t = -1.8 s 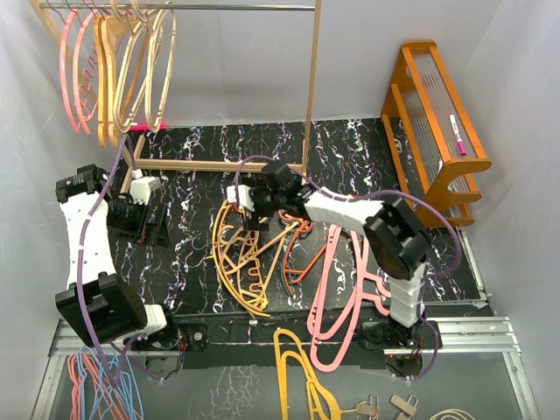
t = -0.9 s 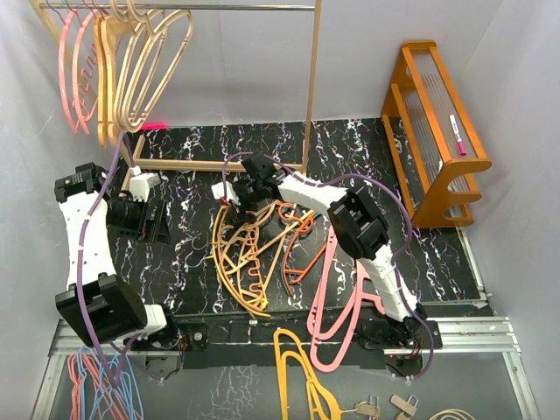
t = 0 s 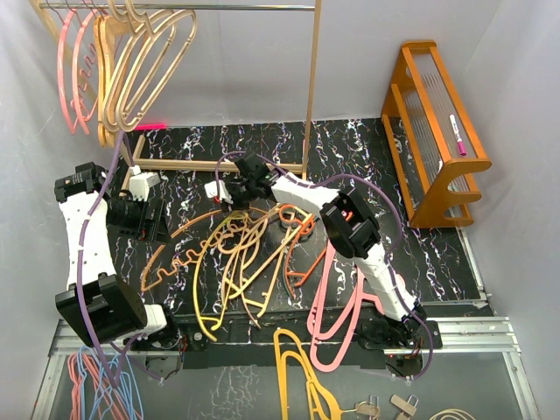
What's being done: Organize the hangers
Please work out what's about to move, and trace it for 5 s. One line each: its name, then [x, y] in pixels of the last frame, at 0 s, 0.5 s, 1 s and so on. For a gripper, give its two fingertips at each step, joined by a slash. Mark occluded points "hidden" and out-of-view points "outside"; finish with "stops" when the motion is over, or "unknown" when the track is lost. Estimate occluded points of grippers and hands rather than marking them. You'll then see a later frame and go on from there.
orange wavy-bar hanger: [194, 244] [223, 245] [230, 240] [235, 241] [235, 241] [237, 244] [241, 246] [243, 233] [243, 224] [243, 221] [219, 199]
robot's left gripper: [151, 239]/[172, 242] [150, 237]/[173, 242] [171, 254]/[185, 252] [175, 250]/[188, 249] [174, 250]/[187, 249] [174, 250]/[187, 249] [170, 246]/[184, 247] [183, 245]/[195, 249] [184, 245]/[195, 249] [195, 253]/[197, 254] [177, 225]/[179, 226]
robot's right gripper: [222, 213]/[222, 211] [244, 206]/[244, 204] [263, 217]/[263, 211] [263, 212]/[263, 202] [263, 218]/[263, 208] [259, 219]/[259, 215] [278, 223]/[278, 220] [280, 208]/[281, 205] [284, 201]/[284, 198] [285, 197]/[286, 194] [279, 206]/[292, 176]

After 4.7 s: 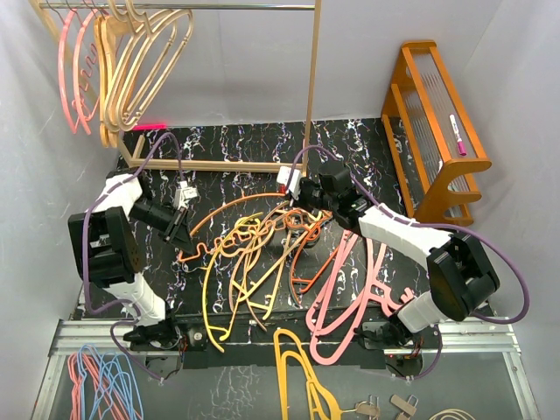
orange wavy-bar hanger: [243, 221] [198, 181] [159, 121] [148, 67] [153, 60] [164, 59] [164, 59] [160, 61] [162, 63] [176, 65] [173, 68]
robot's left gripper: [194, 252]/[195, 253] [152, 215]/[155, 217] [103, 160]/[108, 161] [89, 117]/[94, 117] [89, 101]/[94, 102] [82, 87]/[87, 88] [85, 64]/[90, 66] [93, 66]/[98, 68] [47, 58]/[101, 78] [141, 173]/[177, 205] [140, 205]/[176, 220]
robot's right gripper: [284, 196]/[285, 193] [280, 188]/[297, 157] [275, 186]/[293, 154] [278, 188]/[297, 155] [277, 189]/[296, 157] [277, 189]/[296, 157] [276, 190]/[294, 159] [275, 190]/[293, 159] [273, 191]/[290, 160] [264, 212]/[268, 182] [234, 244]/[230, 219]

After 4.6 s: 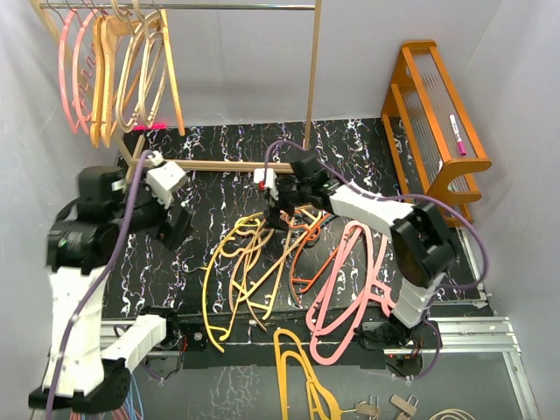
yellow hanger with metal hook: [227, 277] [227, 279] [222, 280] [215, 282] [223, 261] [247, 255] [249, 261] [250, 269] [248, 269] [249, 264] [265, 239]
beige plastic hanger: [269, 251] [269, 253] [266, 258] [262, 264] [262, 255] [262, 253] [261, 252] [260, 252] [259, 254] [259, 253] [263, 245]
bright orange hanger: [313, 250] [313, 250] [318, 259] [327, 273] stops
dark teal hanger: [312, 253] [312, 253] [317, 261] [325, 274] stops
thick pink hanger: [352, 293] [352, 293] [358, 293] [369, 294] stops
robot's left gripper: [169, 202]/[196, 228] [133, 205]/[171, 215] [127, 203]/[165, 210] [127, 203]/[165, 210] [149, 211]/[180, 227] [179, 230]/[195, 249] [206, 235]/[217, 255] [203, 234]/[215, 255] [201, 237]/[213, 258] [199, 237]/[212, 257] [200, 233]/[210, 248]
robot's right gripper: [262, 227]/[264, 198] [230, 247]/[227, 224] [230, 243]/[228, 236] [229, 240]/[229, 237] [254, 222]/[254, 220] [287, 227]/[287, 224] [288, 235]/[289, 233] [285, 245]/[286, 242] [279, 248]/[280, 241] [276, 246]/[276, 243] [298, 218]/[298, 215]

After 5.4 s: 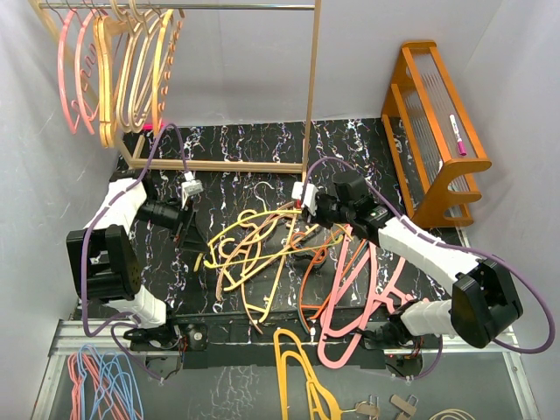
yellow hanger with metal hook: [267, 237] [268, 224] [267, 220] [243, 204] [196, 123] [161, 66] [168, 56] [175, 59] [191, 63] [184, 66] [178, 66]
robot's left gripper: [206, 241]/[211, 251] [207, 244]/[211, 252] [213, 243]/[213, 243] [190, 234]/[192, 236] [156, 169]/[159, 170] [136, 110]/[139, 110] [140, 101]/[144, 101] [147, 102]/[150, 102] [103, 118]/[151, 132] [180, 211]/[203, 232] [182, 228]/[204, 249]
robot's right gripper: [302, 215]/[303, 213] [304, 206]/[305, 203] [303, 204]/[304, 201] [292, 195]/[311, 167] [305, 172]/[334, 151] [304, 176]/[332, 157] [304, 176]/[333, 157] [303, 177]/[332, 158] [305, 183]/[333, 167] [298, 220]/[310, 198] [283, 222]/[289, 200]

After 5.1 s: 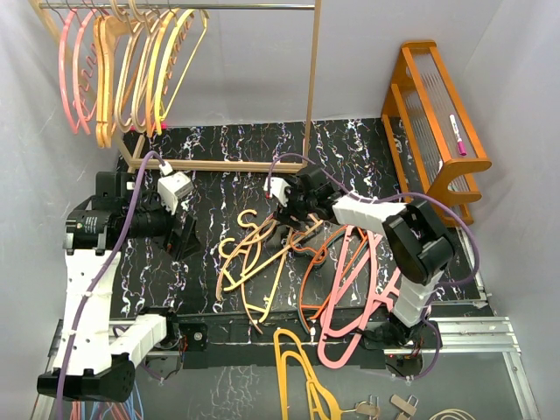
yellow hanger with metal hook: [177, 66] [188, 66] [182, 66] [179, 66] [187, 66] [181, 66] [179, 66] [186, 66] [179, 61] [183, 58] [182, 56]
beige plastic hanger: [263, 245] [252, 236] [265, 231] [266, 224] [264, 221] [249, 205] [237, 183] [189, 84] [175, 59] [177, 52] [194, 51]
beige plastic hanger: [262, 263] [272, 249] [275, 244] stops
robot's left gripper: [183, 225]/[205, 246] [185, 222]/[206, 242] [186, 230]/[206, 246] [203, 232]/[216, 243] [215, 240]/[217, 242] [205, 229]/[208, 232] [190, 215]/[194, 218] [145, 146]/[153, 148] [143, 108]/[150, 110] [147, 96]/[154, 99] [160, 89]/[167, 92]
robot's right gripper: [281, 222]/[286, 202] [283, 220]/[284, 217] [295, 219]/[296, 217] [302, 211]/[302, 208] [301, 206]/[302, 203] [298, 212]/[311, 182] [313, 194]/[340, 173] [308, 188]/[338, 169] [307, 188]/[336, 169] [306, 192]/[334, 174] [304, 194]/[332, 174]

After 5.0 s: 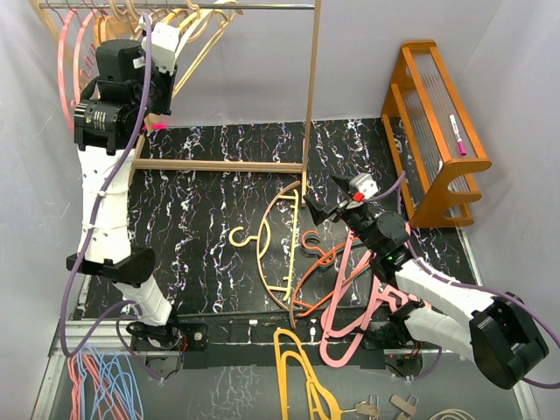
orange wavy-bar hanger: [164, 64] [158, 64] [153, 65] stops
yellow hanger with metal hook: [182, 56] [174, 58] [171, 61] [169, 62] [176, 62] [172, 64] stops
beige plastic hanger: [273, 243] [273, 243] [273, 243] [266, 247] [251, 254] [251, 255] [233, 235] [253, 245] [256, 236] [257, 231] [257, 231]
robot's left gripper: [160, 89]/[167, 92] [143, 104]/[182, 119] [145, 159]/[183, 179] [158, 184]/[191, 204] [169, 199]/[198, 219] [170, 201]/[198, 220] [174, 213]/[200, 232] [178, 228]/[198, 245] [192, 240]/[206, 253] [199, 237]/[211, 249] [207, 259]/[208, 260]
robot's right gripper: [304, 194]/[332, 174] [301, 201]/[326, 176] [272, 214]/[272, 185] [266, 222]/[263, 200] [261, 218]/[260, 216] [268, 225]/[269, 216] [269, 223]/[270, 221] [291, 228]/[292, 226] [293, 217]/[294, 215] stops

